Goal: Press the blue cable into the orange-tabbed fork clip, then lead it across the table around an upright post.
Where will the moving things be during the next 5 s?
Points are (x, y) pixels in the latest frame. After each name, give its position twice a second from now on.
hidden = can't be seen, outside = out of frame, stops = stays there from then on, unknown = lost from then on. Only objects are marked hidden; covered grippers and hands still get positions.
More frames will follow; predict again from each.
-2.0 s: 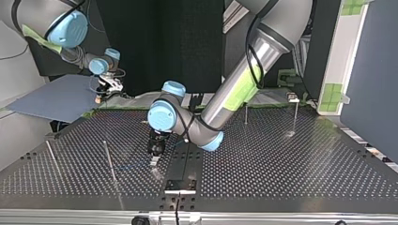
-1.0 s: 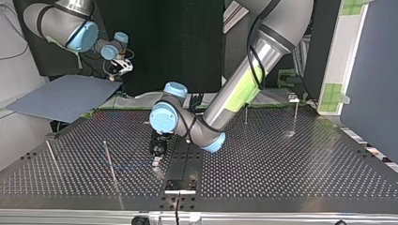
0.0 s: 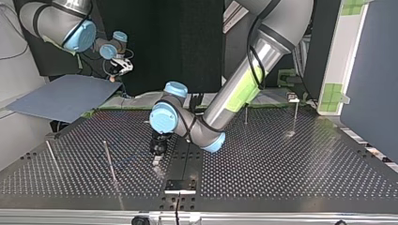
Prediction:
blue cable: (151, 157) (151, 155) (151, 153) (152, 151) (152, 149) stops
robot's left gripper: (155, 158) (156, 157) (147, 158) (137, 148) (135, 123) (133, 120) (118, 127) (117, 127) (120, 118) (124, 121) (124, 119)

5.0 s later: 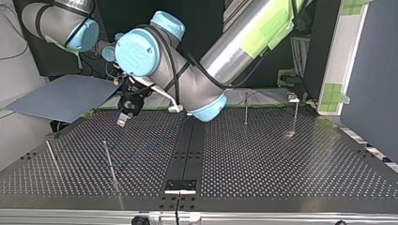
robot's left gripper: (124, 119) (130, 119) (138, 120) (146, 121) (155, 122) (157, 123) (150, 122) (151, 123) (151, 123) (151, 121) (146, 115)

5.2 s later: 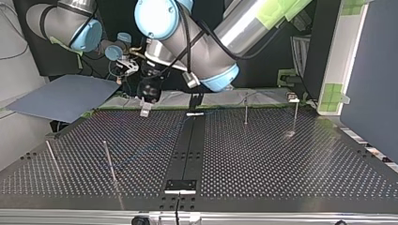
robot's left gripper: (144, 110) (144, 99) (151, 91) (159, 82) (167, 74) (175, 65) (186, 59) (203, 57) (212, 60) stops

